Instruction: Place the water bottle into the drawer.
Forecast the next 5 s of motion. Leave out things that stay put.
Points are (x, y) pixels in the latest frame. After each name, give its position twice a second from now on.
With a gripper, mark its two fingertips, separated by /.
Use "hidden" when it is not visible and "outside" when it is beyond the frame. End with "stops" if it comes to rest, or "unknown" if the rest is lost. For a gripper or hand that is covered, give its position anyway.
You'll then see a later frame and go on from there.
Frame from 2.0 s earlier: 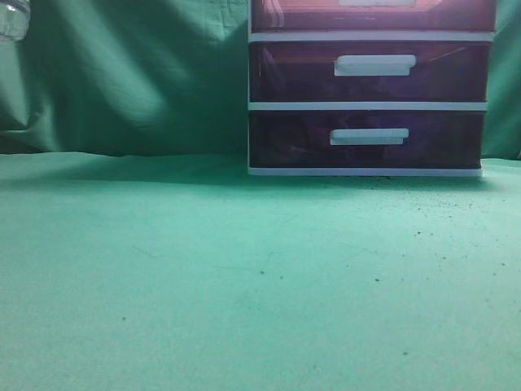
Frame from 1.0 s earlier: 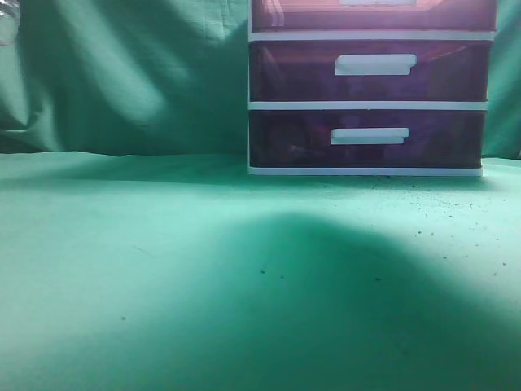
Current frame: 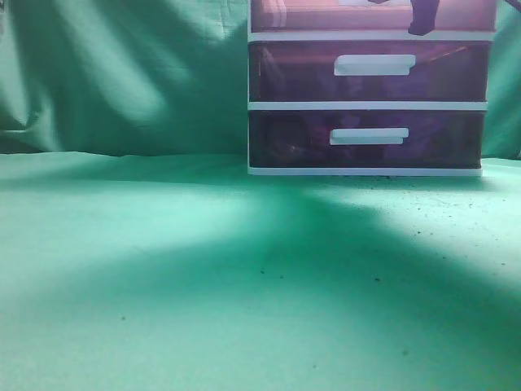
clear water bottle: (1, 16) hidden hidden hidden hidden hidden hidden (352, 7) (350, 10) (346, 14) (343, 18)
translucent purple drawer: (372, 13) (378, 10) (384, 7) (383, 7) (382, 7) (381, 7) (381, 7) (381, 7) (379, 8) (376, 10) (373, 12)

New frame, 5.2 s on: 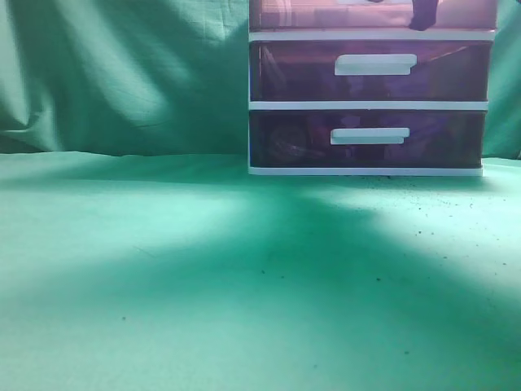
black gripper: (370, 1)/(379, 0) (368, 1)/(377, 0) (354, 9)/(366, 1) outside outside outside outside outside outside outside outside

